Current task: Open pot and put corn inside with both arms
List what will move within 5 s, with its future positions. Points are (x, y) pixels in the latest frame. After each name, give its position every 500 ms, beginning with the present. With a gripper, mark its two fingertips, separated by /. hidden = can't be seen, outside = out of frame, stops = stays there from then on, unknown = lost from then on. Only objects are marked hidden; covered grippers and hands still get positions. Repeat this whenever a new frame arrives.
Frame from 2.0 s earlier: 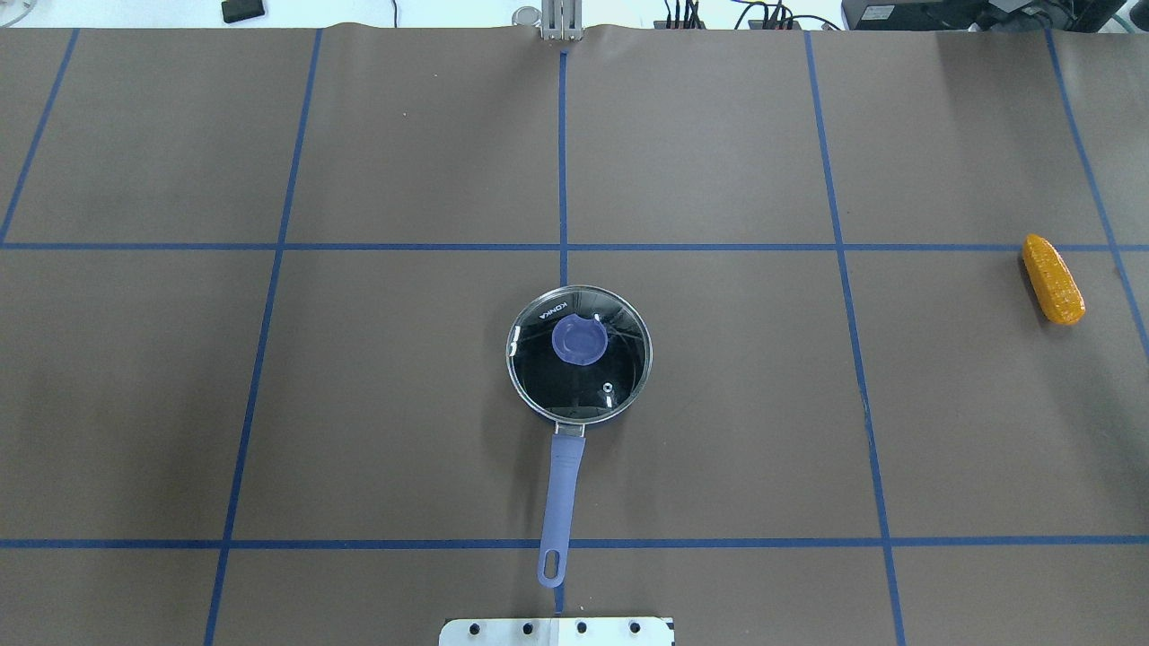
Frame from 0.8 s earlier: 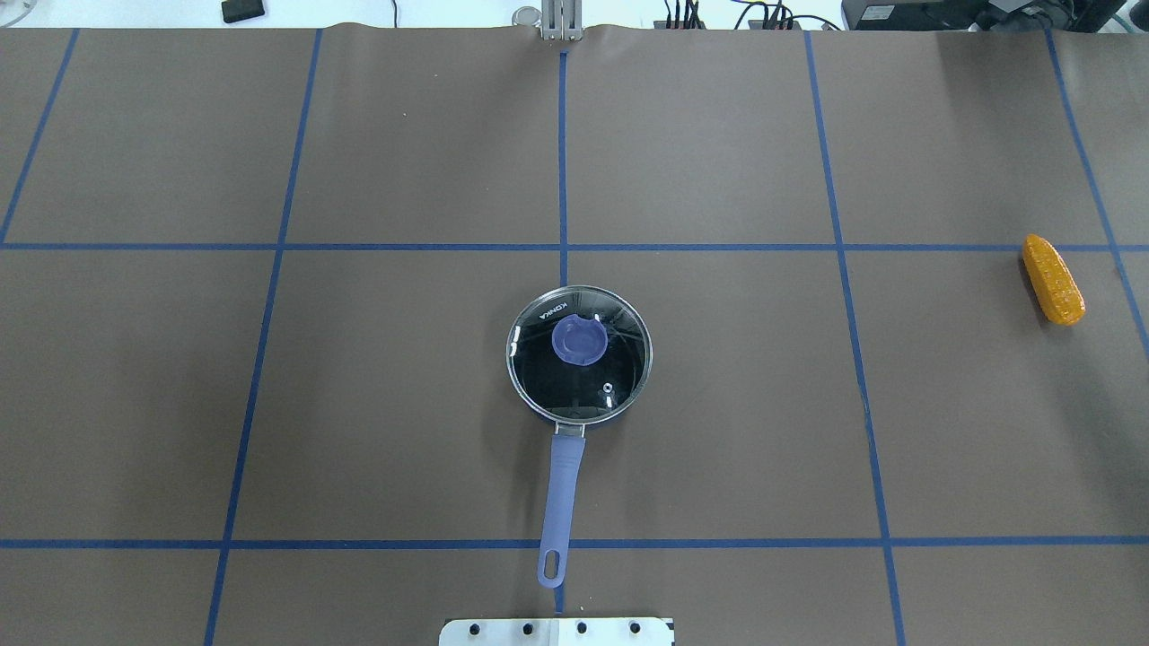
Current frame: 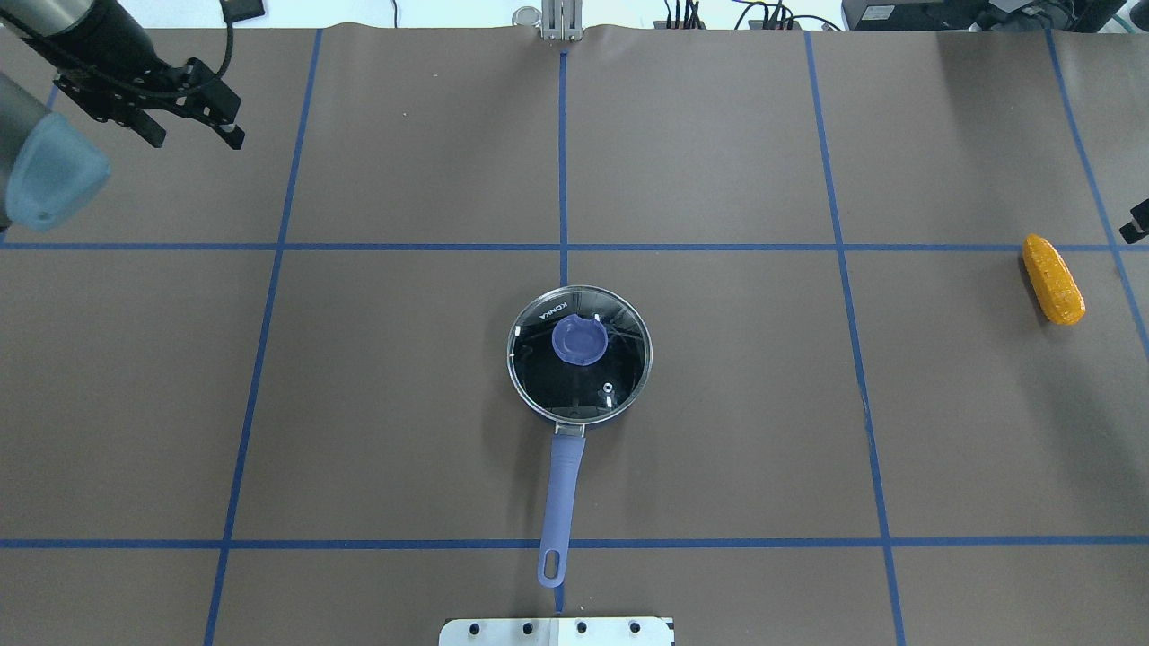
yellow corn cob: (1054, 280) (1054, 280) (1054, 280) (1054, 280) (1055, 279) (1051, 272) (1024, 243) (997, 223) (970, 210) (959, 205) (960, 206)
robot's left gripper: (165, 142)/(238, 145) (299, 185)/(379, 183) (386, 218)/(472, 214) (418, 241)/(506, 237) (424, 247)/(512, 244) (423, 247)/(511, 245) (435, 265)/(522, 262) (484, 302)/(567, 303) (514, 313)/(592, 315) (534, 329)/(610, 334) (542, 330)/(613, 335)
robot's right gripper: (1126, 237)/outside (1091, 251)/outside (1040, 245)/(1097, 231) (1033, 269)/(1091, 252) (1031, 291)/(1083, 273) (1044, 293)/(1068, 284) (1019, 271)/(1043, 262) (967, 229)/(991, 218) (945, 224)/(970, 213) stops

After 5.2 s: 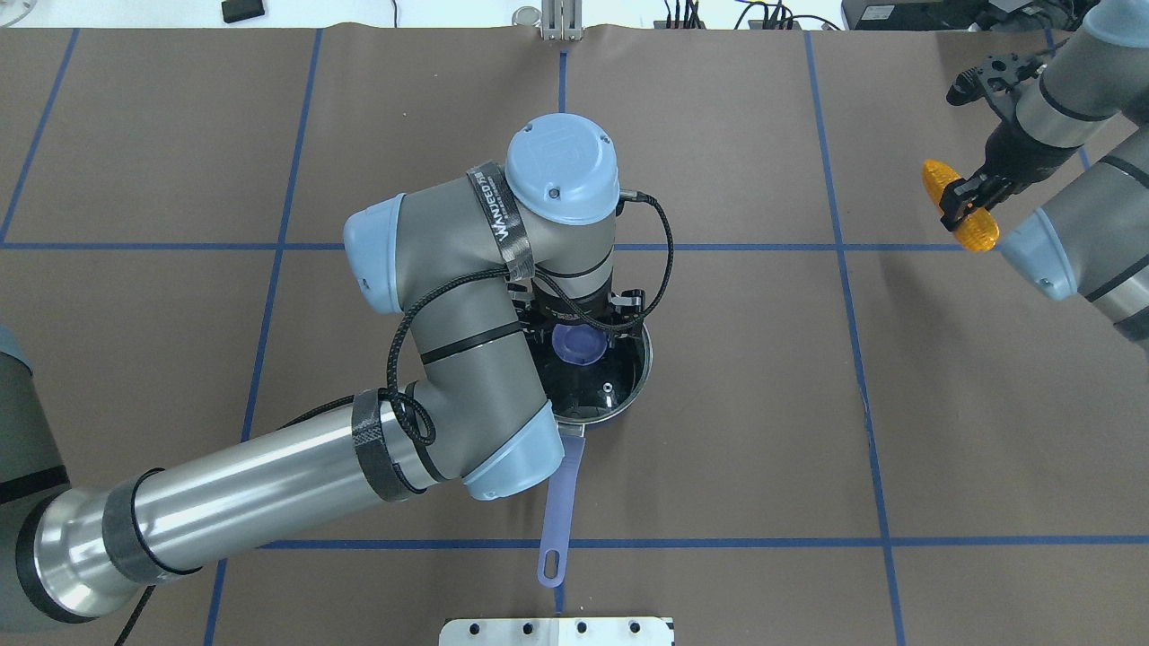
glass lid with blue knob: (578, 353) (578, 353) (578, 353) (575, 339) (520, 299) (446, 254) (414, 237) (404, 235) (302, 248) (258, 257) (227, 266)
yellow corn cob: (960, 206) (960, 209) (958, 212) (922, 210) (809, 254) (673, 315) (603, 350) (566, 373) stops
robot's left gripper: (541, 334)/(611, 339) (546, 340)/(606, 344) (553, 341)/(605, 343) (549, 325)/(603, 327) (494, 277)/(547, 282) (405, 228)/(457, 236) (380, 217)/(431, 226) (374, 218)/(425, 227) (276, 229)/(323, 242) (192, 247)/(235, 265) (173, 246)/(213, 264)
robot's right gripper: (946, 226)/(971, 215) (947, 228)/(972, 217) (945, 230)/(970, 219) (911, 229)/(936, 218) (787, 270)/(812, 258) (643, 339)/(670, 326) (592, 381)/(619, 365) (576, 385)/(628, 355) (583, 354)/(642, 321) (601, 340)/(660, 309) (611, 338)/(670, 307)

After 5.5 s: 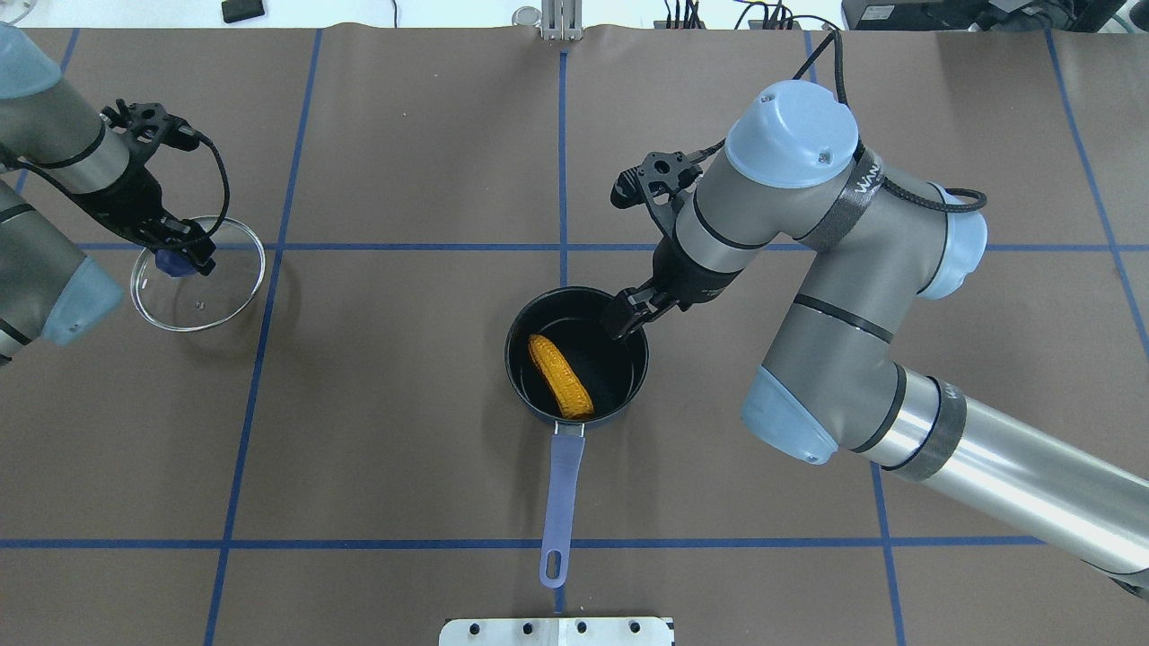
robot's left gripper: (170, 254)/(208, 269) (162, 262)/(201, 277) (151, 259)/(204, 279) (107, 221)/(166, 240) outside/(6, 191) outside outside outside outside stops
robot's right gripper: (618, 337)/(677, 307) (620, 335)/(678, 305) (622, 328)/(681, 299) (653, 283)/(714, 258) (677, 253)/(739, 230) (689, 240)/(751, 219) (713, 219)/(778, 200) (932, 134)/(1007, 109) outside outside outside

